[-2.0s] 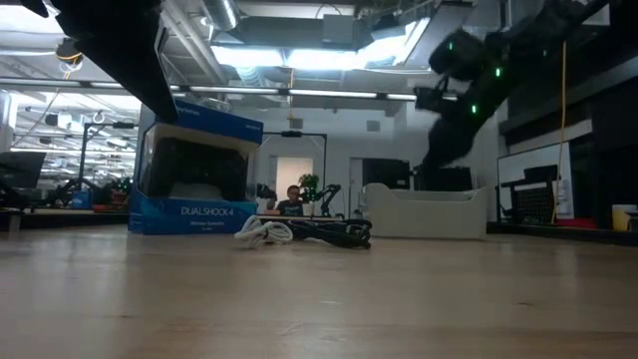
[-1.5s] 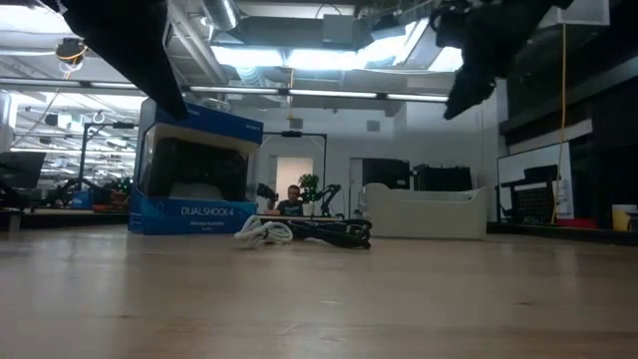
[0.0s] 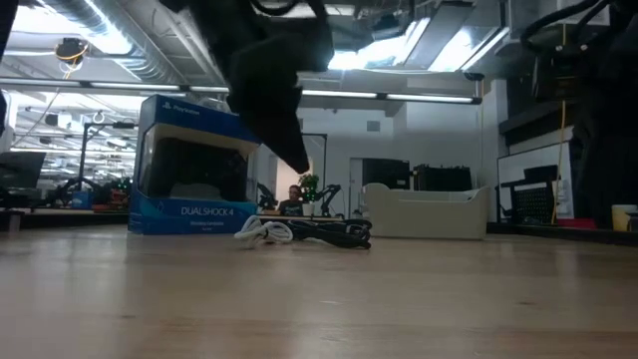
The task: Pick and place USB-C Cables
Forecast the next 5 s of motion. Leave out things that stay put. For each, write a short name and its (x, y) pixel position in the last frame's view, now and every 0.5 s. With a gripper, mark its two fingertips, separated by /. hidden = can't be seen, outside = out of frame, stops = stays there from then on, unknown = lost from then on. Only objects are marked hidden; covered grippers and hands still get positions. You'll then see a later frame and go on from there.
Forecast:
white coiled cable: (268, 232) (268, 232) (273, 233) (285, 224) (332, 179) (402, 115) (418, 98) (421, 93) (424, 88) stops
left gripper: (302, 174)/(309, 171) (264, 197)/(282, 199) (255, 225)/(277, 231) (273, 229)/(289, 235) (322, 189)/(336, 188) (391, 133)/(405, 119) (407, 119)/(421, 103) (409, 116)/(423, 100) (412, 113)/(426, 97) (415, 108)/(430, 93) (406, 104)/(423, 94)
right gripper: (563, 137)/(578, 189) (561, 137)/(578, 193) (555, 136)/(574, 188) (557, 139)/(575, 182) (553, 134)/(566, 162) (542, 124)/(549, 133) (511, 103)/(523, 113) (477, 80)/(496, 97) (442, 57)/(469, 80) (455, 65)/(477, 91) (443, 75)/(460, 87)

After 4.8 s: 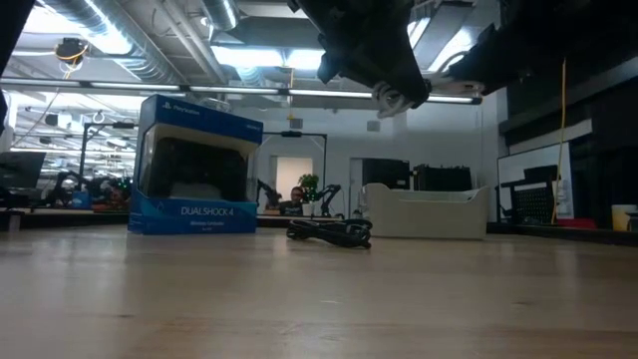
white coiled cable: (427, 90) (425, 87) (426, 112) (415, 161) hidden hidden hidden hidden hidden hidden hidden
black coiled cable: (329, 232) (329, 232) (329, 232) (329, 232) (329, 232) (329, 232) (326, 232) (320, 232) (323, 232) (414, 143) (427, 128)
left gripper: (415, 109)/(429, 94) (394, 96)/(414, 95) (307, 107)/(318, 102) (233, 107)/(242, 103) (214, 96)/(221, 93) (195, 54)/(202, 51) (196, 48)/(204, 44) stops
right gripper: (445, 73)/(469, 88) (440, 79)/(447, 85) (436, 104)/(442, 110) (423, 146)/(428, 151) (424, 162)/(433, 167) (397, 114)/(399, 131) (368, 155)/(374, 167) (334, 208)/(351, 214) (322, 240)/(336, 243) (418, 147)/(426, 152) (430, 128)/(436, 135)

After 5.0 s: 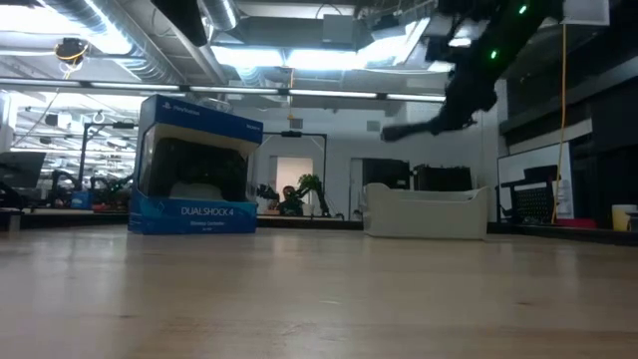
black coiled cable: (427, 128) (427, 190) (427, 202) stops
left gripper: (198, 47)/(206, 43) (198, 47)/(206, 43) (181, 54)/(189, 50) (184, 49)/(191, 46) (221, 17)/(230, 14) (274, 82)/(285, 78) (219, 103)/(261, 66) (203, 126)/(244, 80) (185, 132)/(223, 79) (178, 141)/(219, 92) (171, 150)/(216, 105)
right gripper: (430, 128)/(436, 135) (428, 174)/(441, 177) (477, 183)/(485, 185) (507, 137)/(516, 140) (553, 65)/(563, 76) (563, 88)/(578, 103) (555, 102)/(574, 132) (558, 122)/(576, 154) (558, 120)/(577, 154) (558, 119)/(575, 151) (558, 118)/(574, 148)

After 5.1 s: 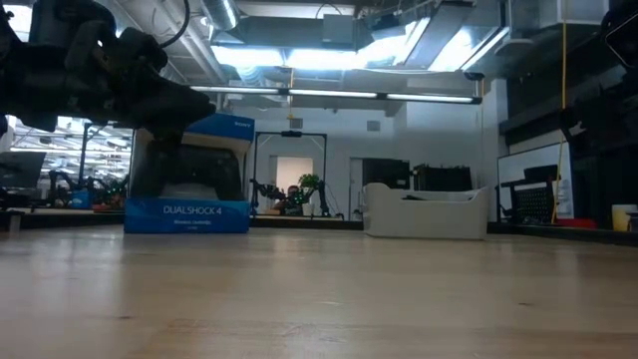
left gripper: (169, 152)/(215, 108) (169, 152)/(215, 108) (169, 152)/(215, 108) (169, 152)/(215, 108) (169, 152)/(215, 108) (169, 141)/(212, 91) (164, 100)/(194, 34) (142, 104)/(171, 56) (137, 94)/(162, 61) (139, 85)/(162, 63) (139, 85)/(162, 62)
right gripper: (558, 118)/(573, 148) (551, 99)/(567, 131) (541, 82)/(557, 117) (530, 75)/(548, 112) (524, 80)/(550, 114) stops

